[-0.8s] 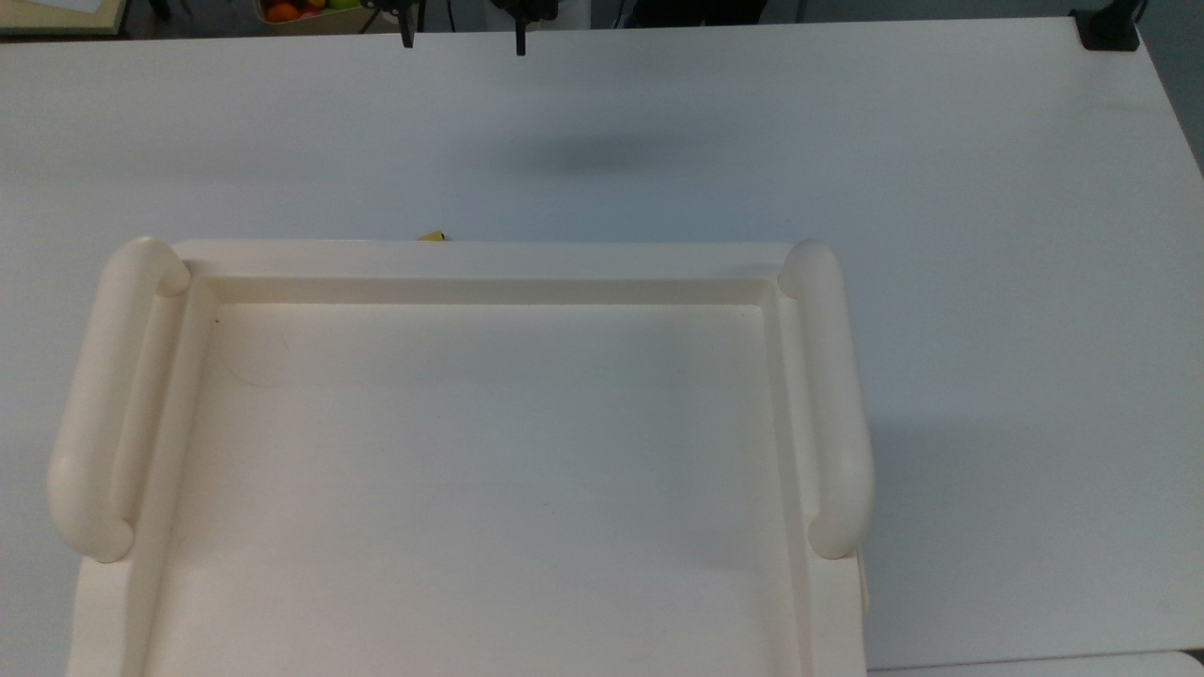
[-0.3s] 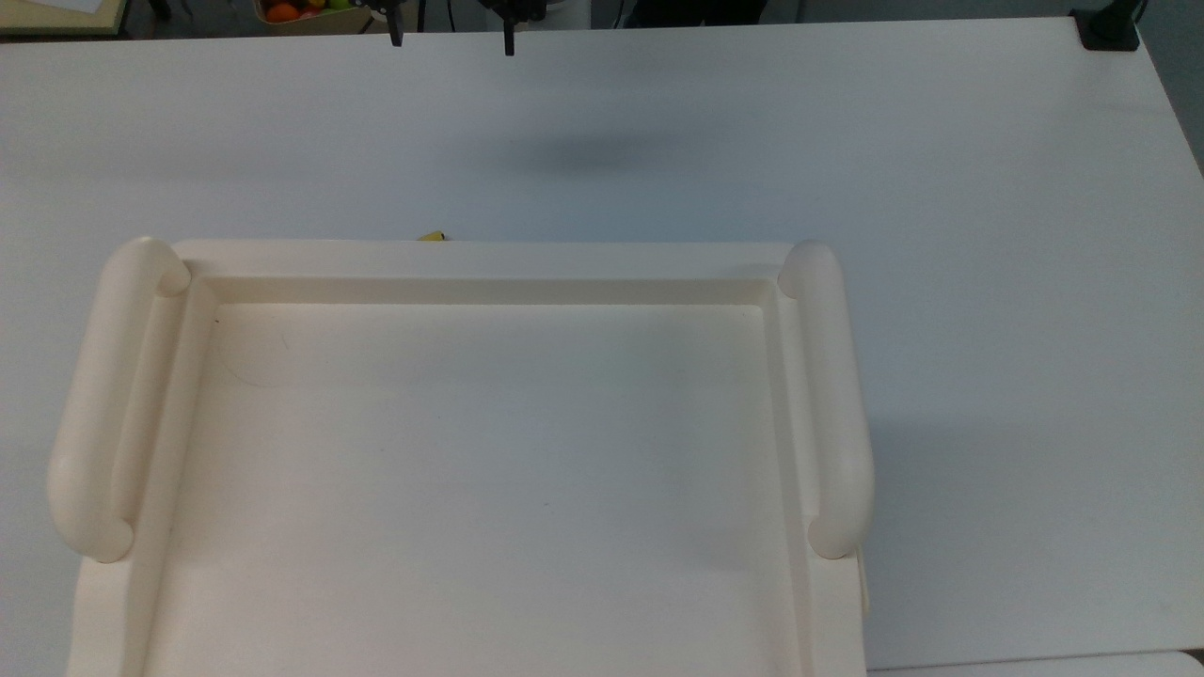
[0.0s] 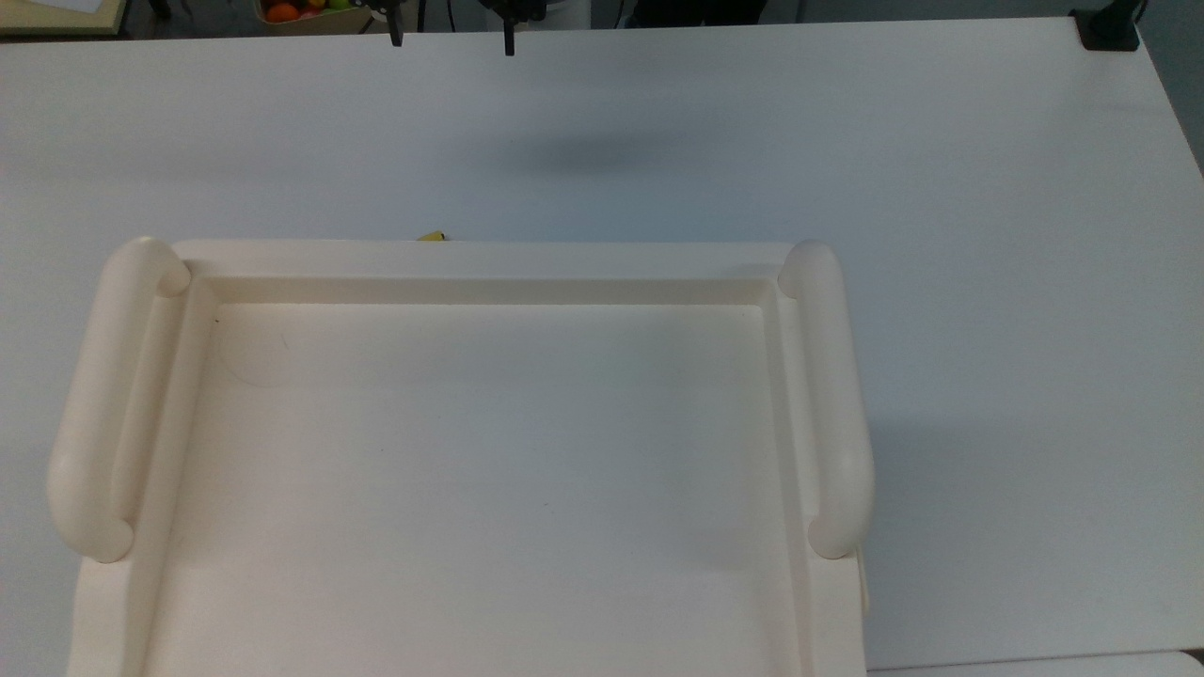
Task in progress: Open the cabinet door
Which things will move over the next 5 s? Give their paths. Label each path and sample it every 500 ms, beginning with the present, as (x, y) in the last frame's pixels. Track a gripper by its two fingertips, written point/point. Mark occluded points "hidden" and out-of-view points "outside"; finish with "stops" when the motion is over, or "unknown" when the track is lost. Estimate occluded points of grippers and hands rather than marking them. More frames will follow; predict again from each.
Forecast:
cream cabinet door: hidden hidden hidden hidden hidden hidden hidden hidden hidden (507, 302) (495, 277)
gripper: (410, 46)/(511, 55) (412, 43)/(517, 51) (479, 60)/(599, 59) (591, 152)/(716, 142) (606, 266)/(731, 263) (619, 327)/(706, 331) (673, 329)/(705, 330) (677, 324)/(697, 325) (672, 292)/(691, 293) (637, 242)/(682, 248) (634, 148)/(720, 155)

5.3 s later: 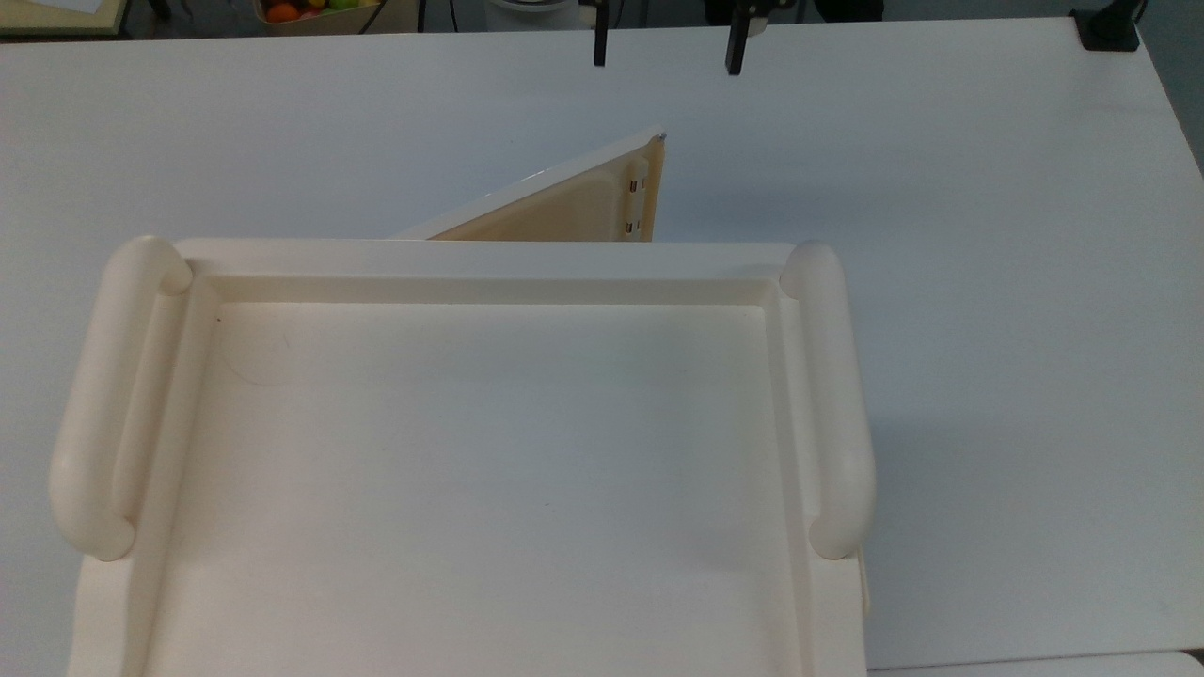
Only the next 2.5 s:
cream cabinet door: (489, 265) (481, 255) (469, 241) (413, 205) (353, 189) (317, 188)
gripper: (607, 68)/(725, 76) (632, 118)/(772, 118) (612, 152)/(743, 156) (566, 122)/(683, 128) (534, 113)/(641, 117) (458, 97)/(559, 102)

